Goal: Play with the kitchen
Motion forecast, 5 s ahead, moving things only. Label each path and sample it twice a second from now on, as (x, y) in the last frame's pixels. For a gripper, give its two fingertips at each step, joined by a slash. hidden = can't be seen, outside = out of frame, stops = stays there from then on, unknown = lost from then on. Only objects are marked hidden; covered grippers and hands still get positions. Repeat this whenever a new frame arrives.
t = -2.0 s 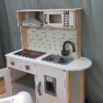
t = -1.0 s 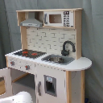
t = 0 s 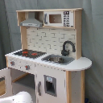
white oven door with window: (2, 87) (3, 88) (3, 89) (3, 89) (4, 90) (4, 90) (5, 91) (6, 91) (9, 91) (11, 91) (15, 90)
white robot gripper: outside outside outside outside outside outside outside (4, 90)/(3, 87) (7, 90)/(6, 87) (11, 89)/(10, 87) (15, 87)/(15, 85)

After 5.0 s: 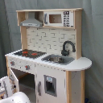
white oven door with window: (15, 90) (19, 89) (22, 87) stops
white robot gripper: (15, 87)/(15, 85) (22, 86)/(22, 84) (29, 84)/(28, 81) (24, 85)/(23, 80) (21, 86)/(19, 79) (18, 87)/(16, 78) (16, 88)/(13, 77) (14, 87)/(10, 76) (12, 86)/(8, 75) (10, 85)/(5, 74) (8, 83)/(2, 74)

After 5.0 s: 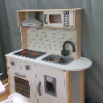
white robot gripper: (8, 83)/(2, 74) (8, 80)/(2, 72) (8, 76)/(2, 70) (9, 73)/(3, 69) (13, 72)/(6, 69) (17, 71)/(10, 69) (21, 71)/(14, 68) (24, 67)/(17, 64) (24, 62)/(17, 58) (27, 57)/(19, 53) (29, 51)/(22, 49)

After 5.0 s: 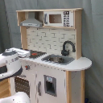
white robot gripper: (29, 51)/(22, 49) (30, 46)/(22, 44) (30, 40)/(23, 39) (32, 36)/(25, 35) (37, 33)/(30, 31) (42, 29)/(35, 28) (45, 27)/(38, 26) (48, 24)/(41, 24) (49, 23)/(42, 22) (49, 22)/(42, 21) (48, 22)/(42, 21)

